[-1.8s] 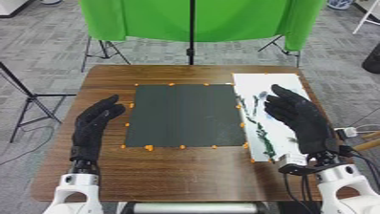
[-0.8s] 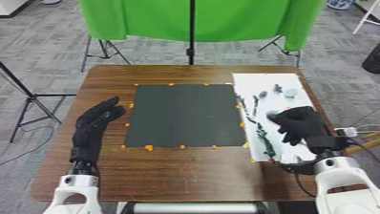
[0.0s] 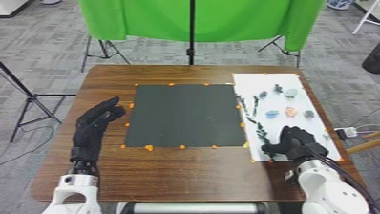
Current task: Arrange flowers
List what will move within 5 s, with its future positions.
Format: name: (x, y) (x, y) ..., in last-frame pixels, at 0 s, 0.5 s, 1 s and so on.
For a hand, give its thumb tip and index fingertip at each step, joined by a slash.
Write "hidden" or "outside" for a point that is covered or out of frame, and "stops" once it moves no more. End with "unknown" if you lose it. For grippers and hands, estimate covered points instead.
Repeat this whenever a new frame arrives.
leafy green sprig: (265, 141) (266, 141) (266, 141) (218, 114) (166, 125) (159, 133) (160, 134) (160, 134) (160, 134) (158, 134) (156, 135)
left hand: (125, 111)/(118, 98) (119, 116)/(114, 104) (114, 122)/(110, 110) (106, 127)/(100, 117) (108, 121)/(101, 110) (114, 115)/(106, 103) (114, 114)/(107, 103) (112, 116)/(105, 104) stops
right hand: (262, 148)/(283, 132) (262, 142)/(276, 131) (263, 137)/(268, 131) (210, 108)/(216, 101) (160, 118)/(166, 111) (153, 124)/(161, 112) (163, 128)/(167, 116) (176, 132)/(173, 121) (188, 136)/(179, 126) (181, 140)/(172, 128) (171, 143)/(162, 129)

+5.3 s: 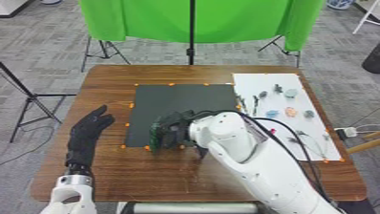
thin branched sprig with yellow-green buds: (311, 143) (311, 143) (311, 143) (311, 143) (311, 139) (279, 118) (222, 102) (202, 116) (182, 129) (178, 132) (179, 132)
right hand: (164, 145)/(156, 130) (202, 113)/(208, 97) (274, 109)/(292, 96) (308, 132)/(324, 121) (311, 140)/(323, 130) (279, 119)/(287, 113) (221, 103)/(228, 97) (201, 116)/(208, 110) (181, 129)/(187, 123) (190, 121)/(199, 114) (207, 107)/(218, 99)

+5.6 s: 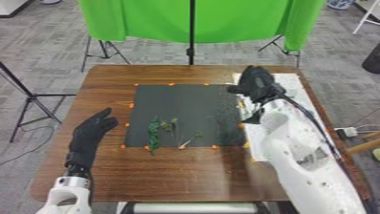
forked dark green stem: (248, 109) (250, 107) (250, 108) (237, 115) (224, 123) (214, 128) stops
left hand: (117, 121)/(110, 109) (117, 121)/(111, 109) (117, 121)/(111, 109) (117, 120)/(111, 109) (117, 120)/(111, 108) (118, 120)/(112, 108) (118, 119)/(113, 108) (119, 119)/(113, 108) (119, 119)/(113, 108) (119, 119)/(113, 108) (108, 117)/(100, 106)
right hand: (227, 90)/(240, 80) (234, 100)/(248, 89) (237, 110)/(252, 99) (230, 119)/(240, 108) (222, 127)/(228, 117) (214, 133)/(218, 122) (206, 128)/(215, 114) (232, 94)/(246, 83) (265, 111)/(277, 97) (266, 116)/(274, 107) (258, 109)/(263, 103)

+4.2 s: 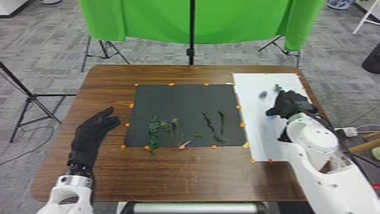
light blue flower: (272, 114) hidden hidden hidden hidden hidden (145, 129) stops
left hand: (119, 119)/(113, 108) (119, 119)/(113, 108) (100, 116)/(92, 105) (101, 115)/(91, 103) (102, 114)/(90, 102) (104, 113)/(91, 101) (104, 113)/(92, 102) (103, 114)/(91, 103) (102, 115)/(91, 104) stops
right hand: (266, 114)/(277, 100) (266, 118)/(271, 111) (253, 103)/(258, 97) (182, 108)/(179, 98) (140, 117)/(133, 106) (142, 129)/(133, 118) (163, 128)/(157, 114) (216, 118)/(218, 105) (270, 107)/(280, 95) (286, 113)/(297, 103) (284, 114)/(289, 108)

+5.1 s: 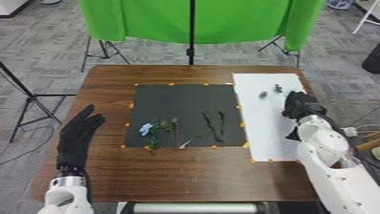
pink flower: (287, 112) (221, 68) (166, 97) (148, 114) (146, 116) (146, 117) (149, 118) (152, 117) (153, 116) (154, 116) hidden
left hand: (104, 117)/(93, 105) (105, 118)/(94, 106) (93, 114)/(82, 104) (94, 114)/(83, 104) (98, 115)/(86, 104) (100, 113)/(88, 101) (97, 113)/(85, 102) (95, 114)/(83, 103) (97, 114)/(84, 103) (100, 113)/(87, 101) (100, 113)/(87, 101)
right hand: (283, 114)/(287, 108) (218, 70)/(219, 62) (166, 100)/(161, 91) (147, 113)/(142, 102) (150, 108)/(145, 97) (143, 114)/(138, 103) (145, 119)/(139, 108) (147, 117)/(141, 106) (148, 114)/(142, 103) (145, 119)/(140, 107) (152, 120)/(147, 107)

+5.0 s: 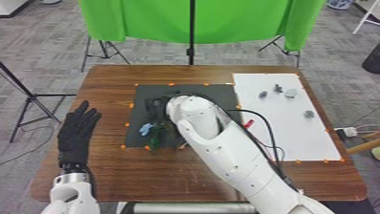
right hand: (152, 120)/(147, 107) (144, 106)/(138, 98) (243, 65)/(255, 56) (304, 102)/(323, 92) (302, 114)/(316, 107) (277, 109)/(282, 102) (212, 87)/(213, 79) (166, 111)/(161, 101) (165, 117)/(160, 106) (167, 119)/(163, 107) (167, 122)/(163, 109)

